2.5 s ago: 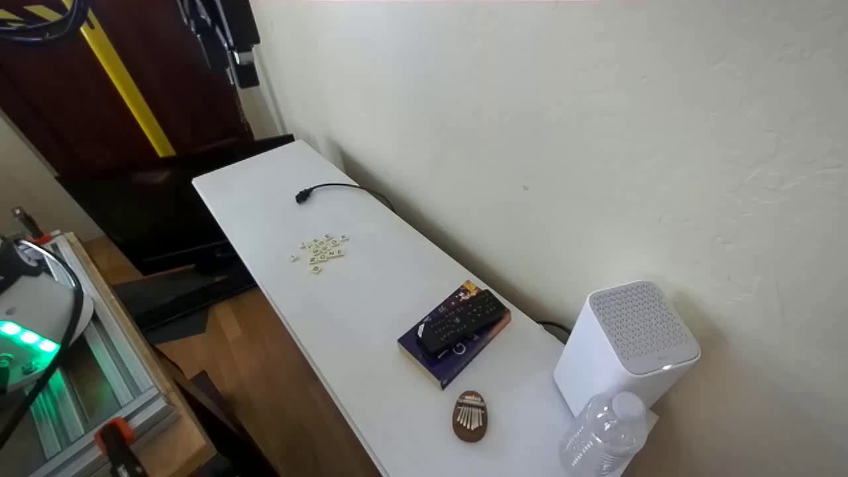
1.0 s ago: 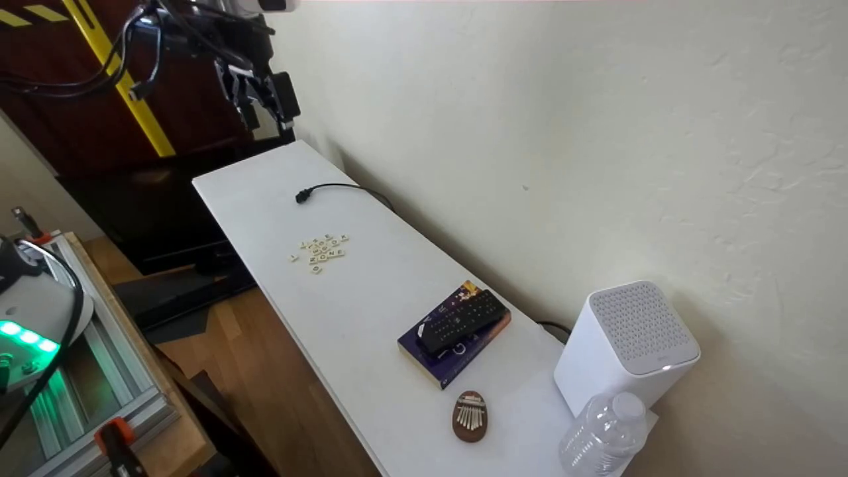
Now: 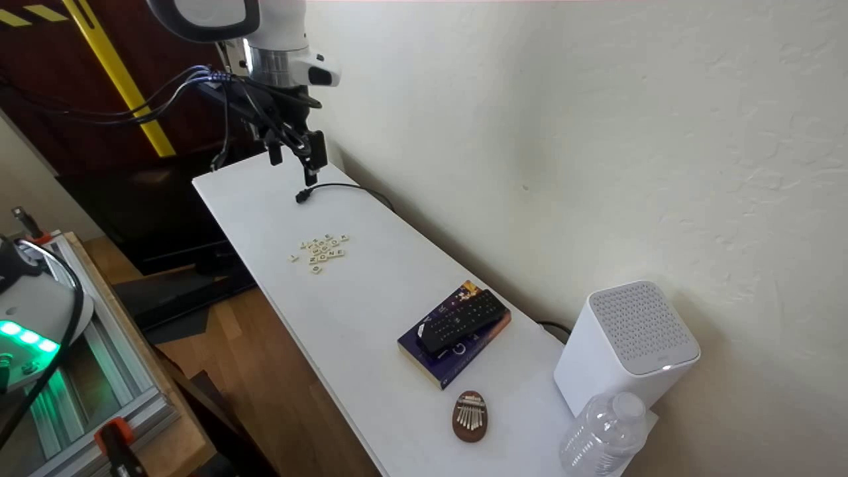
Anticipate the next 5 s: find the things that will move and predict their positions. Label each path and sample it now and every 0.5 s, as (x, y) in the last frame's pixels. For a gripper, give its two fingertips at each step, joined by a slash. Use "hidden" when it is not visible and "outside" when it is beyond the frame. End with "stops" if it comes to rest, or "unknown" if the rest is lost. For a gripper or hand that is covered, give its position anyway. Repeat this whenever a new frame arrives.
gripper: (311, 184)/(279, 165) (320, 193)/(291, 176) (325, 214)/(297, 198) (329, 226)/(314, 217) (330, 235)/(329, 235) (338, 248)/(338, 248) (339, 253)/(339, 253) (341, 254)/(341, 254) (345, 253)/(344, 253) (355, 258)/(355, 257) (358, 265)/(358, 265)

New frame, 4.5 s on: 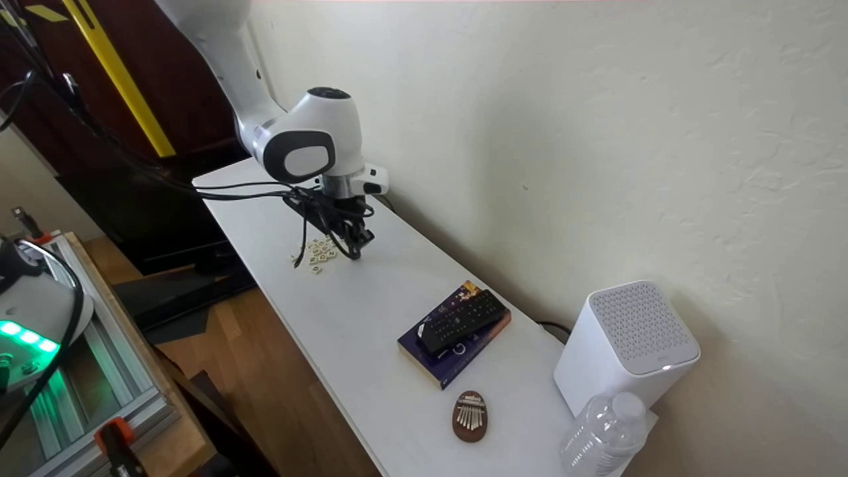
gripper: (356, 258)/(355, 258) (358, 265)/(358, 265) (360, 267)/(360, 267) (363, 262)/(363, 261) (359, 251)/(359, 251) (348, 245)/(348, 244) (338, 246)/(338, 246) (334, 249)/(333, 249) stops

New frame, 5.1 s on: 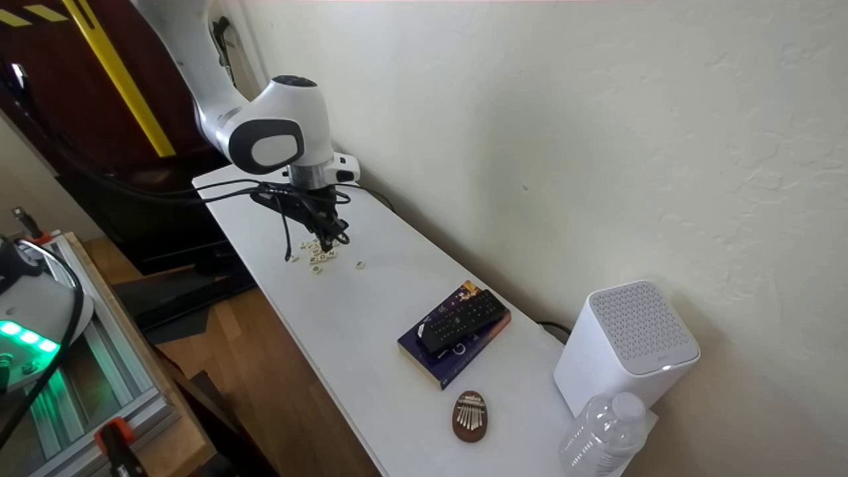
gripper: (328, 251)/(327, 250) (329, 254)/(329, 254) (332, 254)/(331, 254) (336, 256)/(336, 256) (341, 259)/(341, 259) (343, 260)/(343, 260) stops

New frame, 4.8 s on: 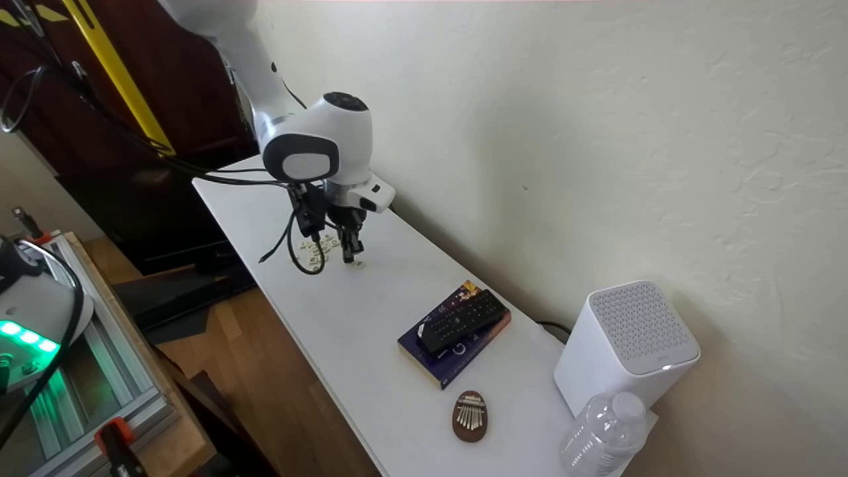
gripper: (348, 262)/(348, 262) (349, 262)/(348, 262) (349, 262)/(348, 262) (349, 262)/(349, 262) (352, 262)/(352, 262) (353, 263)/(353, 262) (353, 262)/(353, 262) (351, 259)/(351, 259) (343, 251)/(343, 250) (332, 250)/(332, 250) (328, 253)/(328, 252)

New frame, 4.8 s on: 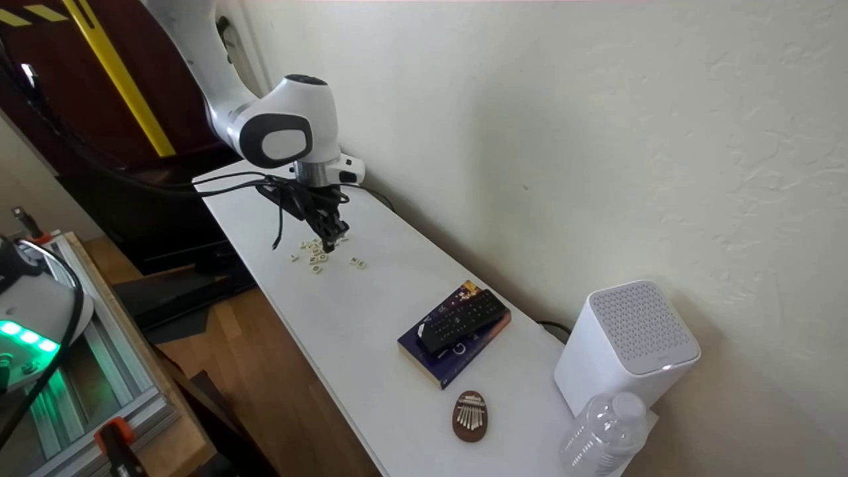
gripper: (329, 252)/(329, 252) (326, 254)/(325, 253) (324, 255)/(324, 255) (321, 258)/(320, 258) (324, 259)/(324, 258) (333, 260)/(333, 260) (338, 260)/(338, 260) stops

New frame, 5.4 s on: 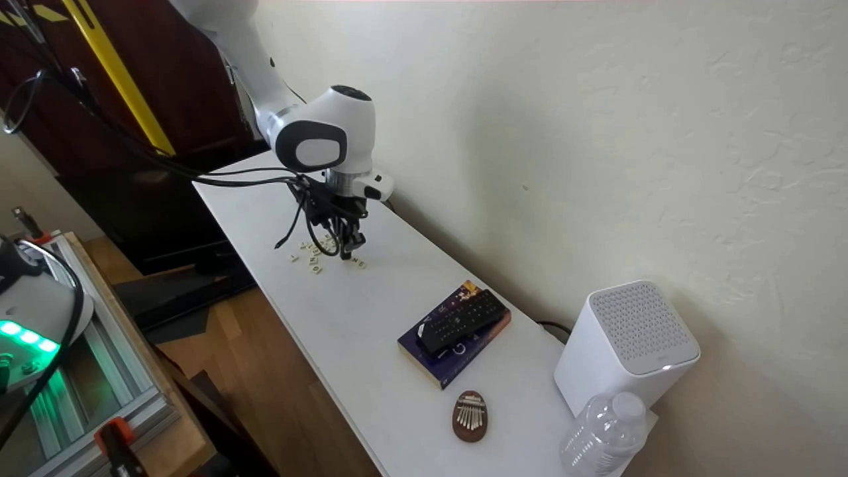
small cream letter tile: (314, 261) (314, 261) (314, 261) (314, 261) (314, 261) (314, 261) (314, 261) (314, 261) (317, 260) (327, 258) (334, 256)
gripper: (346, 259)/(346, 259) (346, 259)/(346, 259) (347, 254)/(347, 254) (339, 246)/(339, 246) (324, 250)/(323, 250) (314, 258)/(314, 258) (309, 262)/(309, 262) (311, 262)/(311, 262) (314, 262)/(314, 262) (327, 261)/(327, 261) (334, 256)/(334, 256)

